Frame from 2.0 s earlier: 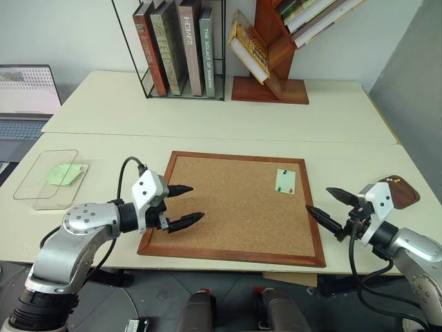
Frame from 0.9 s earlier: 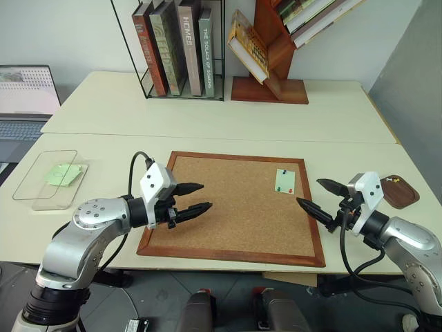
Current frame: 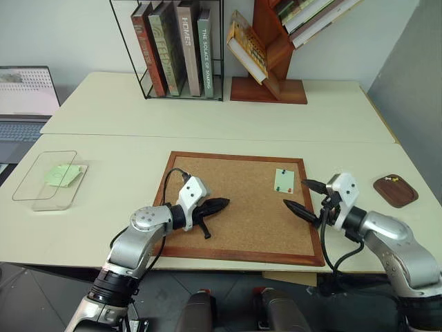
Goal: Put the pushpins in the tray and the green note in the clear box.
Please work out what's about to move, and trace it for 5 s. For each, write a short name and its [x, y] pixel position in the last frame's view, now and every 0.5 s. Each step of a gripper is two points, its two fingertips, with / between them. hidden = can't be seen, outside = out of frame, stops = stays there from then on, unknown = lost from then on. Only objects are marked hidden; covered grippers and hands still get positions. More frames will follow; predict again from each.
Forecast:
blue pushpin: [285, 172] [285, 172] hidden hidden hidden hidden hidden hidden hidden [399, 187] [399, 187]
left gripper: [229, 200]/[229, 202] [229, 204]/[229, 206] [229, 204]/[229, 206] [228, 205]/[228, 207] [229, 206]/[229, 208] [229, 208]/[229, 210] stops
right gripper: [300, 181]/[282, 200] [294, 160]/[275, 175] [287, 165]/[277, 174] [283, 168]/[280, 171] [311, 166]/[308, 168] [346, 164]/[343, 166] [378, 178]/[376, 181] [392, 190]/[390, 192] [394, 186]/[392, 189] [407, 178]/[381, 185] [341, 177]/[319, 192]

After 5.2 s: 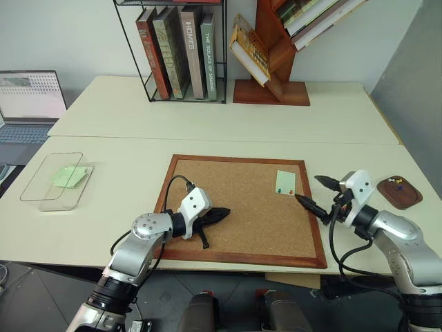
red pushpin: [291, 191] [291, 191] [291, 191] hidden hidden hidden hidden hidden hidden [387, 188] hidden
right gripper: [314, 176]/[294, 194] [299, 185]/[283, 199] [292, 186]/[282, 194] [289, 188]/[286, 192] [297, 179]/[295, 181] [308, 166]/[306, 169] [354, 175]/[353, 177] [392, 192]/[389, 194] [390, 190]/[388, 192] [392, 185]/[385, 192] [375, 174]/[354, 182]

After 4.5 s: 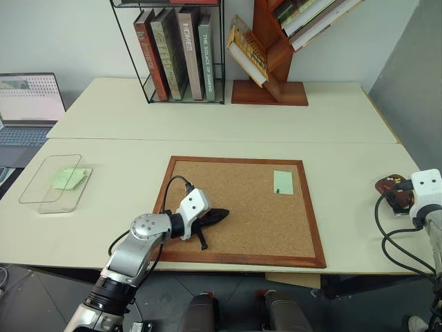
left gripper: [229, 210]/[229, 212] [229, 210]/[229, 212] [229, 210]/[229, 212] [229, 210]/[229, 212] [229, 211]/[229, 213] [228, 211]/[228, 213] [228, 211]/[228, 213] [229, 204]/[230, 209] [233, 188]/[237, 199] [241, 174]/[246, 192] [257, 169]/[260, 191]
right gripper: [392, 185]/[385, 192] [375, 174]/[354, 182] [335, 172]/[311, 184] [288, 180]/[272, 194] [278, 184]/[270, 191] [274, 187]/[272, 190] [272, 182]/[270, 184] [269, 173]/[268, 175] [269, 172]/[268, 175] [266, 174]/[265, 177] [260, 176]/[259, 179]

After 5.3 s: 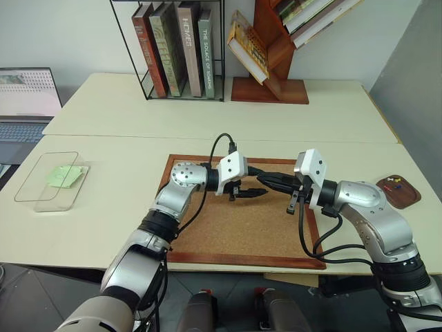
green paper note: hidden [263, 182] [265, 183] [267, 182] [276, 185] [277, 185] [280, 184] [238, 161] [108, 145] [31, 160] [31, 173]
left gripper: [266, 173]/[268, 191] [265, 183]/[266, 188] [265, 186]/[266, 188] [266, 185]/[267, 187] [274, 187]/[275, 189] [276, 186]/[277, 189] [279, 185]/[280, 188] [243, 161]/[243, 163] [114, 147]/[116, 149] [36, 165]/[39, 167] [23, 170]/[43, 167]
right gripper: [258, 175]/[256, 178] [255, 174]/[254, 176] [269, 166]/[268, 168] [340, 160]/[339, 163] [382, 183]/[380, 186] [392, 184]/[386, 186] [420, 175]/[396, 175] [348, 154]/[324, 169] [253, 161]/[243, 192] [225, 162]/[216, 194] [223, 160]/[214, 193]

